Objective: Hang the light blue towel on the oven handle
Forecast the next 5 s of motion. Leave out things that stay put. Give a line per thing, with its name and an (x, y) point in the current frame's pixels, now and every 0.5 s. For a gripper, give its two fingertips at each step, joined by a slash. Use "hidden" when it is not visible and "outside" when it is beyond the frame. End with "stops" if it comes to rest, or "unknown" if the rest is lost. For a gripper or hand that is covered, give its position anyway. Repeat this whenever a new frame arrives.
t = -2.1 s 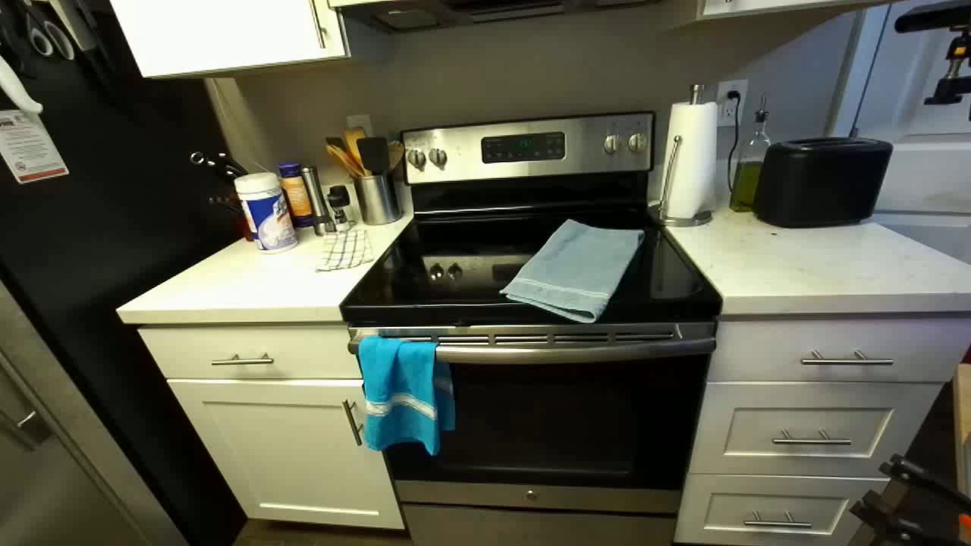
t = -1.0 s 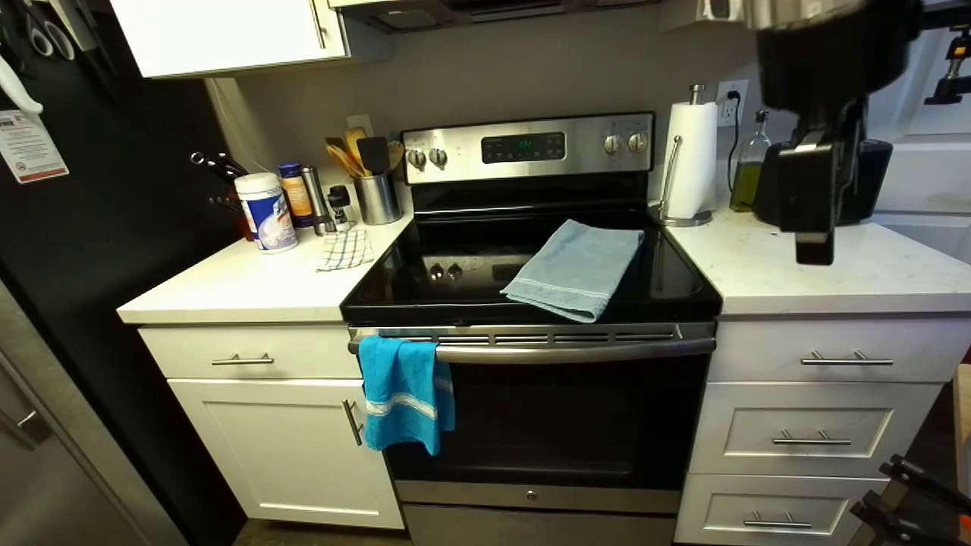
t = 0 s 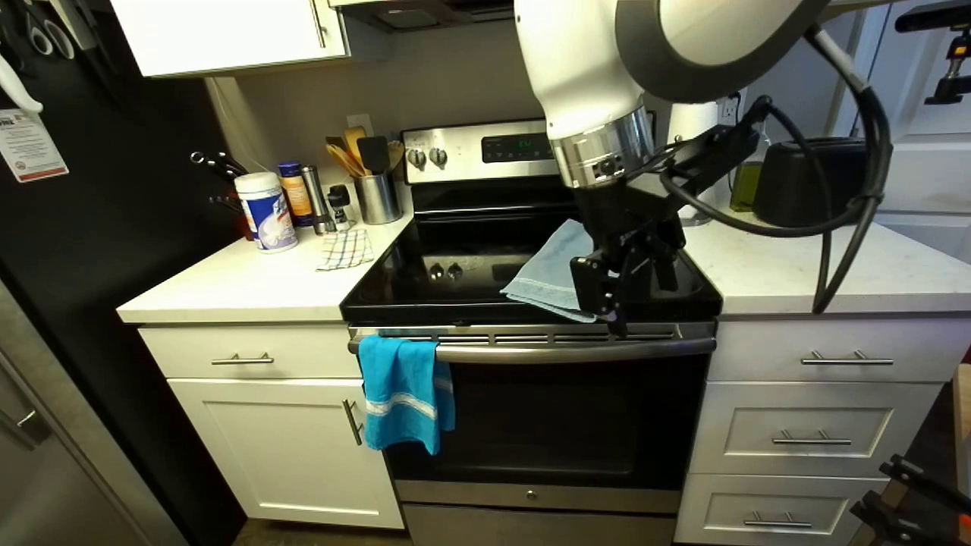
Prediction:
gripper: (668, 290)/(621, 331) (649, 273)/(597, 304) (641, 244)/(589, 273) (634, 234)/(581, 261) (624, 235)/(571, 260) (572, 264)/(524, 287) (554, 272)/(514, 297) (557, 288)/(520, 314) (562, 288)/(526, 314) (565, 280)/(531, 306) (566, 279)/(532, 306)

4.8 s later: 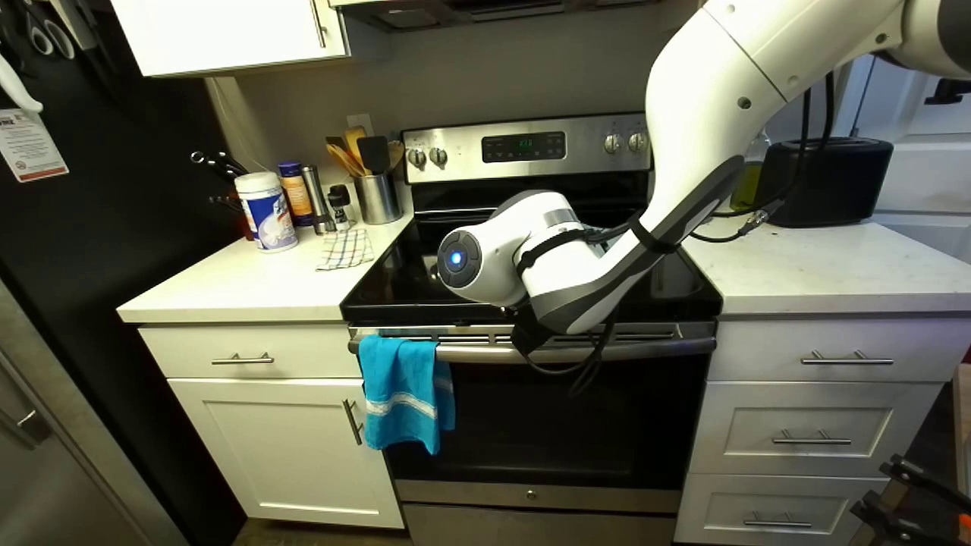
light blue towel: hidden hidden hidden hidden hidden hidden (581, 241) (591, 206) (597, 161) (603, 132) (630, 130)
gripper: (566, 279)/(531, 306) (572, 281)/(538, 308) (584, 280)/(550, 308) (585, 265)/(562, 283) (574, 267)/(569, 271) (565, 266)/(563, 267) (574, 205)/(571, 207) (599, 109)/(597, 111) (621, 9)/(618, 10) outside outside

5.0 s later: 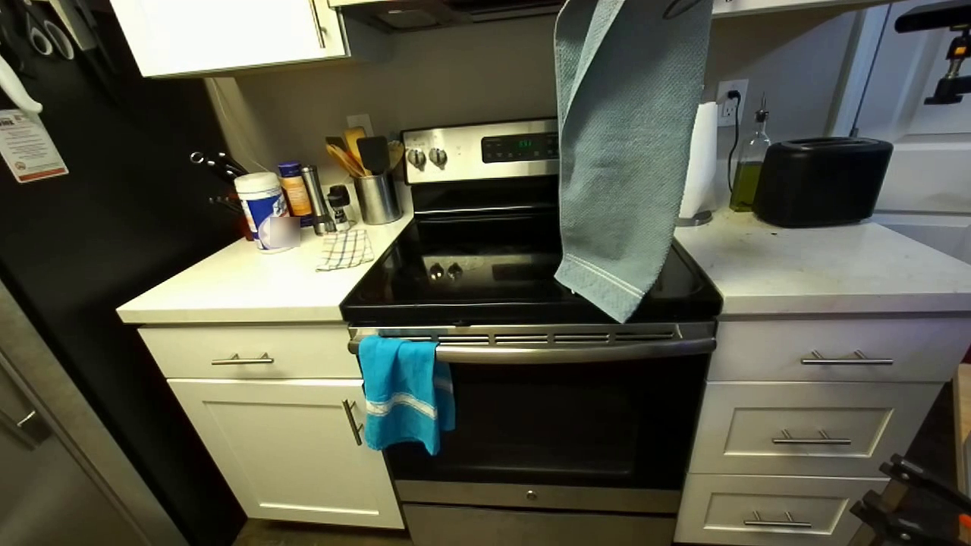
light blue towel: (630, 130) (635, 126) (633, 118) (590, 131) (569, 147) (553, 167) (535, 197) (511, 238) (510, 275) (514, 326) (508, 362)
gripper: outside outside outside outside outside outside outside (508, 60)/(505, 61) (509, 114)/(506, 115) (492, 189)/(489, 190) (479, 260)/(476, 261)

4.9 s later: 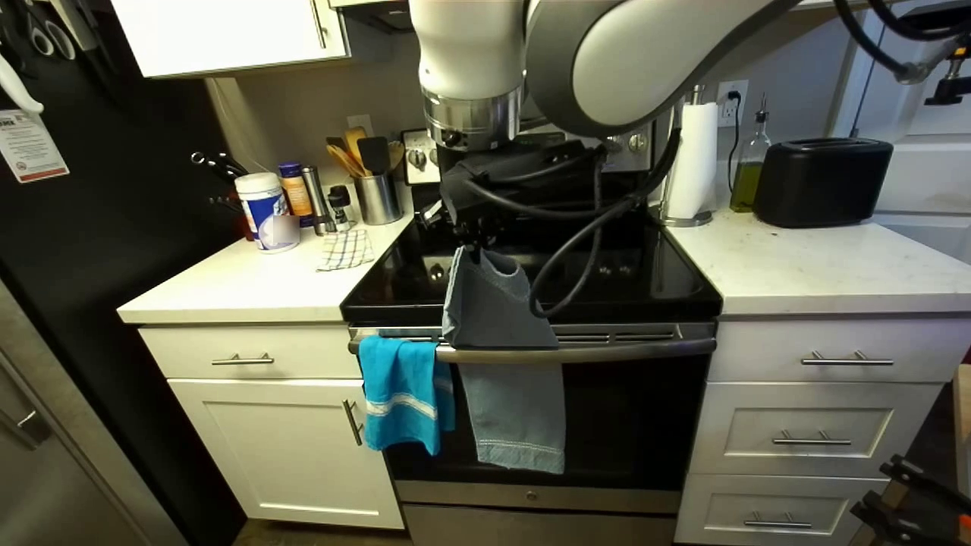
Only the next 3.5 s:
light blue towel: (508, 359) (508, 379) hidden hidden (508, 402) stops
gripper: (480, 254)/(476, 255) (472, 299)/(468, 301) (462, 347)/(460, 350) (434, 403)/(431, 407) (440, 407)/(436, 415) (441, 380)/(424, 416) (448, 343)/(419, 400) (456, 326)/(427, 380)

